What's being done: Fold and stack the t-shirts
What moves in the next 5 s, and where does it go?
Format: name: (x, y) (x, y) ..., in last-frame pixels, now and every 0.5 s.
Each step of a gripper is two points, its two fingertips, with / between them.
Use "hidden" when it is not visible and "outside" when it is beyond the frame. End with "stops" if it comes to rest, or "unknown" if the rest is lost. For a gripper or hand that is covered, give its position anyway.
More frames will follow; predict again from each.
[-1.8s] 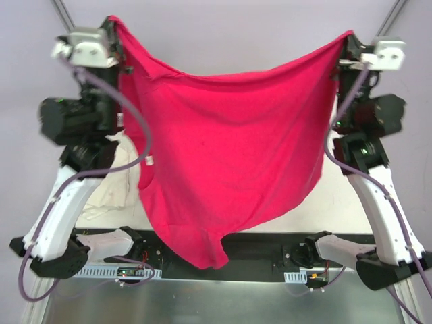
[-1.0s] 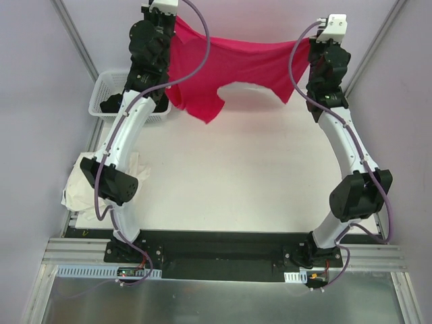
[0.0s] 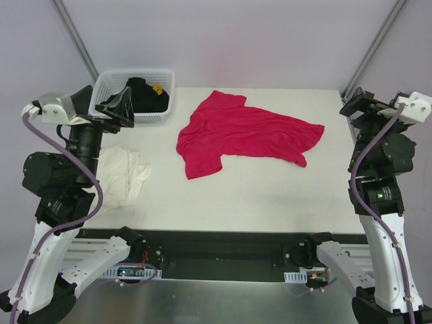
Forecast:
robot's left gripper: (93, 83)/(130, 85) (150, 105)/(178, 109) (169, 136)/(191, 138) (169, 164)/(185, 164) (176, 172)/(189, 172) (184, 171)/(194, 171) (186, 172)/(195, 172) (185, 177)/(195, 177) (187, 176)/(196, 176) (193, 173)/(194, 173) (193, 173)/(194, 173)
robot's right gripper: (358, 88)/(390, 99) (322, 107)/(343, 114) (290, 146)/(305, 151) (291, 159)/(306, 164) (290, 158)/(304, 164) (289, 158)/(303, 164) (289, 158)/(302, 164) (289, 157)/(302, 163) (291, 158)/(302, 163) (293, 159)/(306, 165) (297, 159)/(310, 166)

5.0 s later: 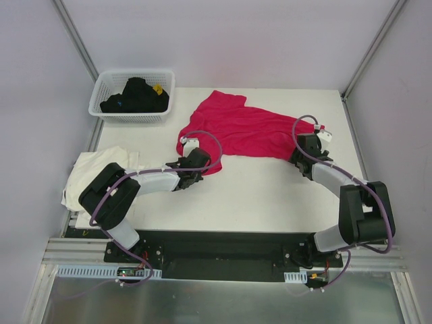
red t-shirt: (241, 132) (241, 132) (242, 131) (245, 129) (246, 129) (246, 129) (246, 129) (246, 129) (246, 129) (248, 128) (251, 125)
robot's left gripper: (193, 173)/(194, 173) (192, 171)/(193, 171) (190, 165)/(191, 165) (190, 151)/(191, 151) (190, 145)/(191, 145) (190, 144)/(191, 144) (190, 144)/(190, 144) (190, 144)/(190, 144) (190, 145)/(190, 145) (188, 142)/(188, 142) (185, 105)/(185, 105)
robot's right gripper: (297, 159)/(310, 166) (294, 156)/(306, 163) (294, 157)/(305, 165) (290, 157)/(300, 165) (293, 161)/(304, 170) (300, 163)/(309, 171) (302, 165)/(309, 172) (301, 162)/(309, 169) (304, 162)/(306, 165) (305, 160)/(305, 160) (325, 115)/(325, 115)

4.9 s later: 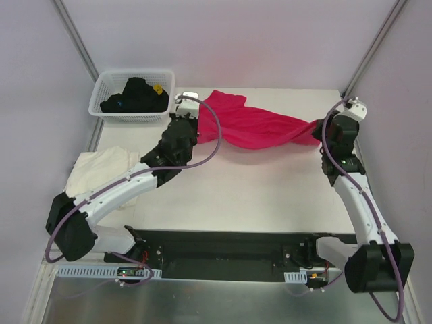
red t-shirt: (251, 124) (247, 131) (252, 146) (250, 148) (245, 149) (241, 138) (242, 106) (246, 96) (242, 122) (234, 173) (228, 207)
robot's left gripper: (186, 112)/(187, 112) (147, 89)/(147, 89) (128, 66)/(129, 66) (51, 42)/(52, 43) (49, 50)/(50, 51) (147, 26)/(147, 26) (175, 31)/(175, 31) (129, 23)/(130, 23) (86, 51)/(87, 51) (147, 9)/(171, 16) (163, 40)/(186, 49)
robot's right gripper: (320, 121)/(320, 121) (350, 105)/(350, 105) (398, 96)/(398, 96) outside outside (372, 44)/(372, 44) (321, 44)/(321, 44) (370, 37)/(370, 37) (393, 68)/(393, 68) (335, 41)/(357, 41) (323, 59)/(341, 60)

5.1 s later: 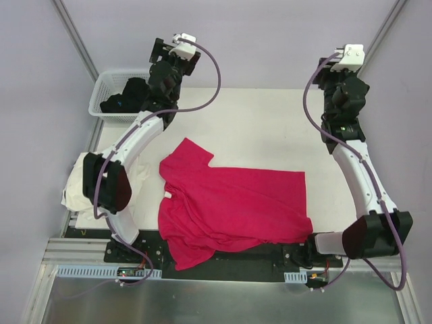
red t-shirt: (228, 207) (228, 207) (228, 207) (228, 207) (228, 207) (228, 205) (228, 202) (228, 196) (229, 190) stops
robot's left gripper: (162, 42)/(185, 50) (179, 91)/(195, 97) (196, 142)/(202, 145) (202, 160)/(209, 163) (200, 176)/(206, 179) (203, 171)/(209, 173) (205, 165)/(210, 167) (207, 151)/(211, 153) (207, 142)/(211, 143) (206, 127)/(211, 129) (203, 128)/(208, 129)
robot's right gripper: (323, 61)/(341, 61) (288, 103)/(302, 105) (261, 150)/(272, 151) (258, 177)/(268, 179) (256, 185)/(265, 188) (254, 175)/(263, 178) (256, 167)/(264, 170) (256, 153)/(264, 157) (258, 140)/(266, 144) (265, 128)/(272, 131) (260, 140)/(268, 144)

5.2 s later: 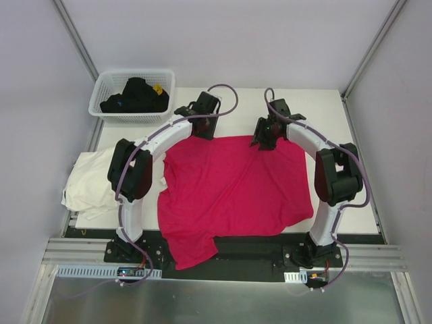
red t-shirt: (230, 188) (231, 187) (236, 177) (241, 171) (245, 165) stops
robot's left gripper: (204, 136)/(209, 138) (206, 149)/(210, 150) (205, 142)/(209, 142) (203, 141)/(206, 141) (201, 139)/(204, 140) (201, 136)/(204, 137) (202, 117)/(206, 118) (197, 125)/(200, 126) (199, 123)/(203, 124) (185, 110)/(190, 110) (202, 112)/(206, 113)
robot's right gripper: (251, 146)/(259, 149) (246, 149)/(253, 152) (250, 135)/(257, 139) (259, 120)/(265, 125) (262, 118)/(270, 123) (276, 120)/(287, 127) (270, 139)/(280, 146) (268, 134)/(279, 140) (269, 134)/(280, 141) (276, 139)/(288, 146) (271, 140)/(283, 146)

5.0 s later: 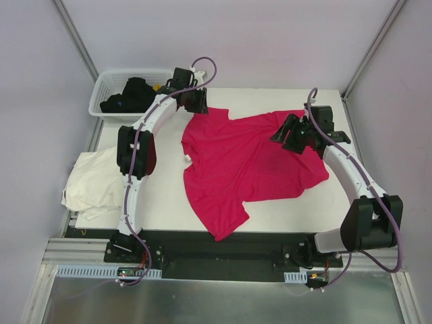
robot's left gripper: (204, 112)/(208, 112) (214, 120)/(217, 120) (213, 124)/(216, 123) (205, 117)/(209, 114) (199, 109)/(203, 107) (197, 114)/(199, 112) (229, 107)/(232, 107) (236, 138)/(239, 137) (236, 136)/(238, 135) (229, 140)/(232, 140) (222, 148)/(225, 147)
robot's right gripper: (271, 140)/(282, 147) (271, 140)/(282, 146) (276, 137)/(287, 143) (281, 141)/(293, 148) (278, 142)/(289, 150) (272, 145)/(283, 153) (273, 142)/(284, 150) (283, 156)/(294, 165) (293, 163)/(305, 172) (291, 154)/(302, 163) (287, 146)/(297, 156)

